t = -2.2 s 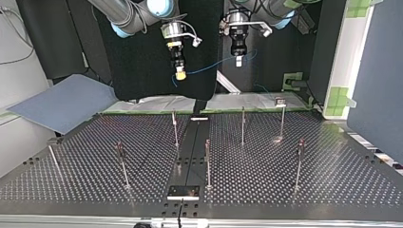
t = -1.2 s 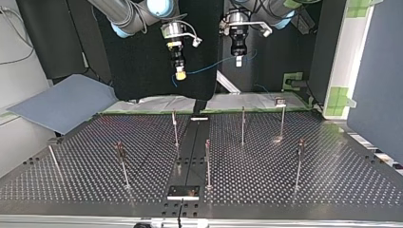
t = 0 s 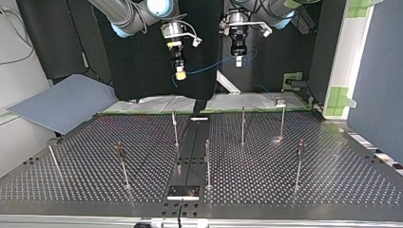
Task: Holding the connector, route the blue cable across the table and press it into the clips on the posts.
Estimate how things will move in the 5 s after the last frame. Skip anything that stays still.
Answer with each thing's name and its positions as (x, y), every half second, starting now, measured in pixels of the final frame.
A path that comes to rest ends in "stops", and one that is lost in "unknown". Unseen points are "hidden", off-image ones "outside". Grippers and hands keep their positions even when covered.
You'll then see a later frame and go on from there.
blue cable: (223, 60) (223, 60) (223, 56) (224, 51) (235, 57) (248, 67) (258, 74) (264, 79) (266, 84) (271, 96) (281, 109)
robot's left gripper: (238, 65) (238, 65) (242, 60) (243, 59) (249, 61) (260, 76) (278, 80) (284, 90) (280, 87) (285, 99) (304, 112)
robot's right gripper: (181, 75) (181, 75) (188, 69) (187, 63) (196, 70) (206, 82) (215, 90) (219, 101) (225, 109) (235, 123) (238, 125)

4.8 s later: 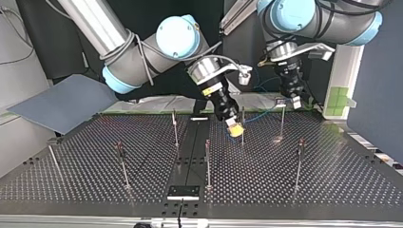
blue cable: (277, 105) (286, 115) (290, 127) (290, 132) (291, 137) (289, 139) (288, 141) (286, 141) (284, 139) (284, 141) (284, 145)
robot's left gripper: (297, 106) (311, 119) (322, 134) (319, 141) (326, 150) (328, 157) (331, 169) (327, 174) (325, 166) (331, 175) (337, 176)
robot's right gripper: (236, 127) (244, 129) (247, 131) (249, 133) (250, 139) (249, 139) (247, 147) (241, 150) (241, 147) (237, 151) (234, 159)

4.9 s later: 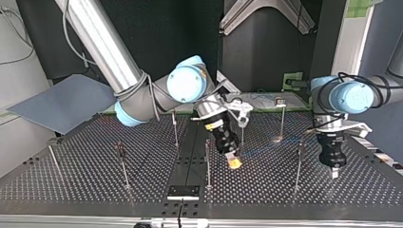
blue cable: (285, 144) (282, 151) (283, 151) (288, 148) (292, 146) (286, 145) (283, 144) (280, 143) (278, 144) (277, 148) (277, 144)
robot's left gripper: (336, 176) (335, 172) (342, 163) (354, 151) (338, 129) (328, 134) (305, 138) (293, 142) (284, 150) (278, 159) (280, 159)
robot's right gripper: (236, 158) (227, 162) (229, 162) (235, 158) (241, 154) (237, 153) (236, 152) (233, 153) stops

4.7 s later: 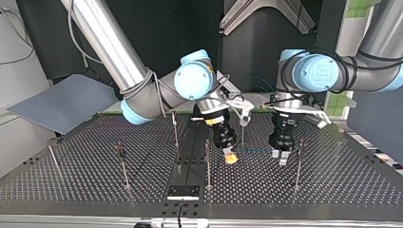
blue cable: (277, 150) (278, 139) (277, 127) (273, 115) (267, 109) (266, 109) (266, 108) (266, 112) (267, 118) (268, 122) (270, 123)
robot's left gripper: (279, 159) (279, 155) (276, 135) (266, 119) (255, 108) (251, 105) (254, 108) (255, 114) (255, 122) (259, 131) (262, 134)
robot's right gripper: (232, 153) (232, 152) (228, 139) (221, 124) (216, 110) (215, 107) (212, 109) (210, 111) (208, 113) (203, 116) (202, 117)

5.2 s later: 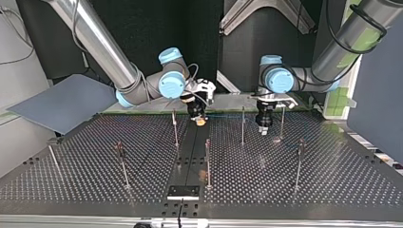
blue cable: (271, 123) (271, 113) (271, 108) (270, 105) (268, 108) (268, 111) (267, 115) (267, 117) (266, 117) (266, 120) (267, 124)
robot's left gripper: (263, 132) (259, 120) (257, 109) (244, 103) (233, 107) (229, 111) (226, 115) (225, 122) (224, 121) (225, 122) (227, 120)
robot's right gripper: (201, 118) (202, 117) (201, 117) (200, 117) (199, 117) (199, 117) (199, 118) (197, 118) (196, 119) (195, 121) (188, 128)

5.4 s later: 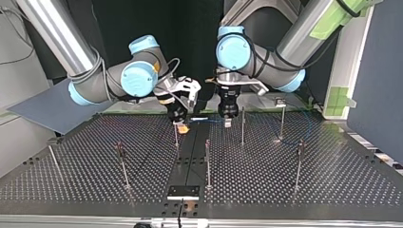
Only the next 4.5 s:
blue cable: (267, 128) (267, 130) (267, 132) (266, 136) (264, 140) (262, 142) (259, 144) stops
robot's left gripper: (227, 125) (230, 132) (229, 135) (227, 148) (227, 156) (222, 163) (224, 169) (228, 166) (230, 152) (224, 133)
robot's right gripper: (185, 124) (178, 121) (175, 123) (170, 132) (172, 136) (165, 146) (156, 149) (153, 151) stops

